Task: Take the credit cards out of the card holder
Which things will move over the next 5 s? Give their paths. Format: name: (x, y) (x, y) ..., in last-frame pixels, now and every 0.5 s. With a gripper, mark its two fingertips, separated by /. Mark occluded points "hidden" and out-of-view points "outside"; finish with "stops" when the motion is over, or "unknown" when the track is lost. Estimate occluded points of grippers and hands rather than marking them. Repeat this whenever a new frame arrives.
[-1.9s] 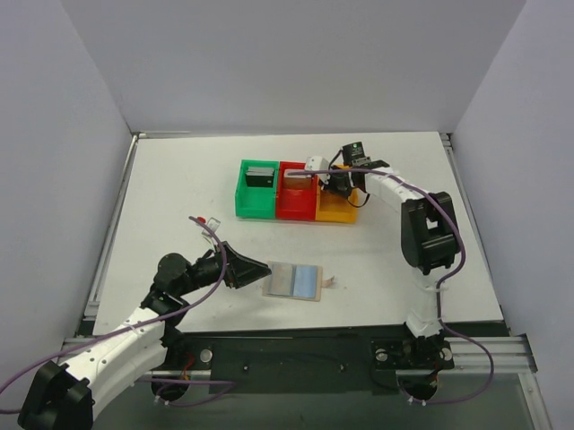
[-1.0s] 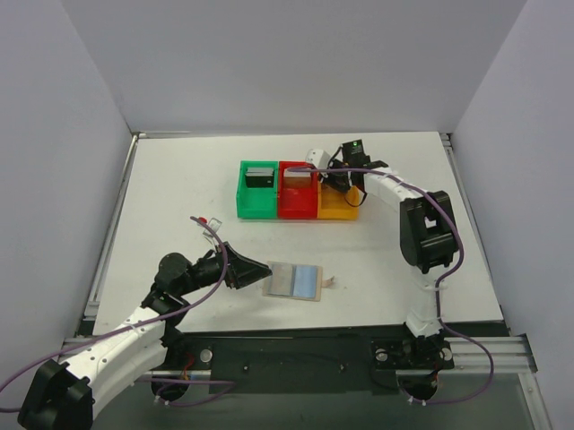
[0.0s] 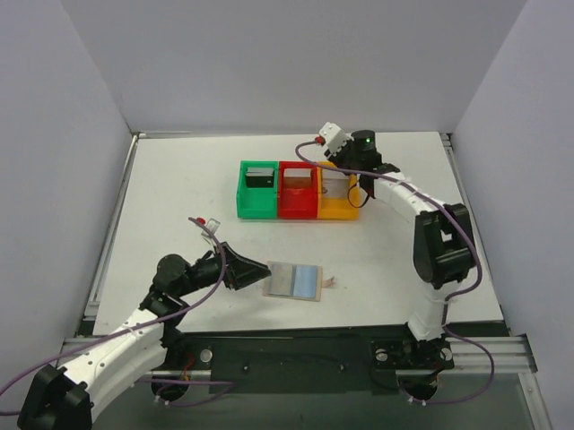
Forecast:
robot's left gripper: (267, 266)/(270, 270) (258, 267)/(267, 266) (245, 279)/(259, 273) (241, 277)/(254, 272) (244, 281)/(250, 278) (257, 280)/(259, 278) (267, 274)/(267, 274) (268, 277)/(268, 277) (269, 277)/(269, 277) (267, 275)/(267, 275) (264, 276)/(264, 276)
robot's right gripper: (339, 159)/(344, 153) (307, 183)/(337, 172) (300, 277)/(329, 274) (277, 273)/(310, 262) (281, 277)/(288, 274) (278, 283)/(289, 279) (278, 283)/(288, 279) (276, 287)/(289, 282) (278, 285)/(291, 280) (292, 287)/(304, 283) (281, 278)/(303, 272)

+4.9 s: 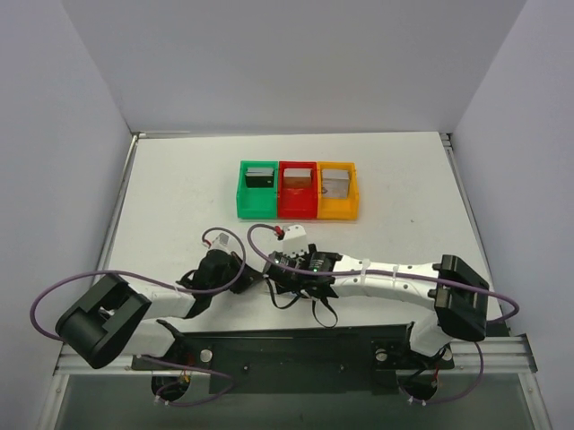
robot's left gripper: (263, 275)/(263, 275) (263, 281)/(263, 281) (261, 281)/(261, 281) (261, 281)/(261, 281) (265, 278)/(265, 278) (266, 277)/(267, 276) (277, 280)/(277, 280) stops
robot's right gripper: (285, 279)/(307, 274) (274, 284)/(291, 278) (273, 288)/(290, 282) (279, 286)/(282, 285) (282, 287)/(284, 286) (290, 288)/(292, 287) (289, 288)/(293, 287) (270, 286)/(290, 279) (274, 292)/(293, 284) (296, 289)/(314, 283) (320, 281)/(339, 279)

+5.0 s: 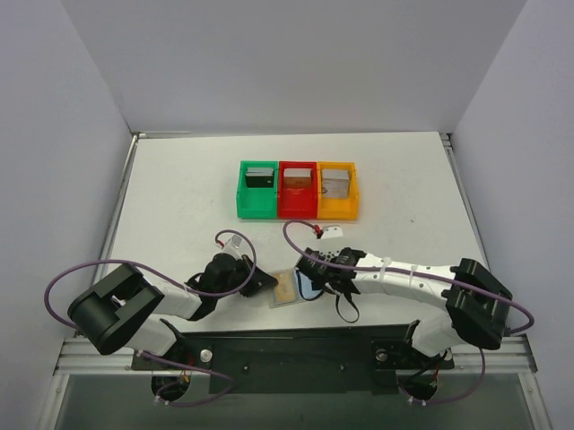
robot's left gripper: (276, 280)/(276, 280) (276, 275)/(276, 275) (272, 276)/(272, 276) (269, 285)/(269, 285) stops
robot's right gripper: (323, 280)/(341, 278) (305, 273)/(322, 269) (285, 288)/(297, 285) (288, 287)/(298, 287) (285, 284)/(294, 284) (284, 284)/(293, 284) (282, 284)/(292, 284) (282, 283)/(290, 285) (283, 281)/(292, 284) stops

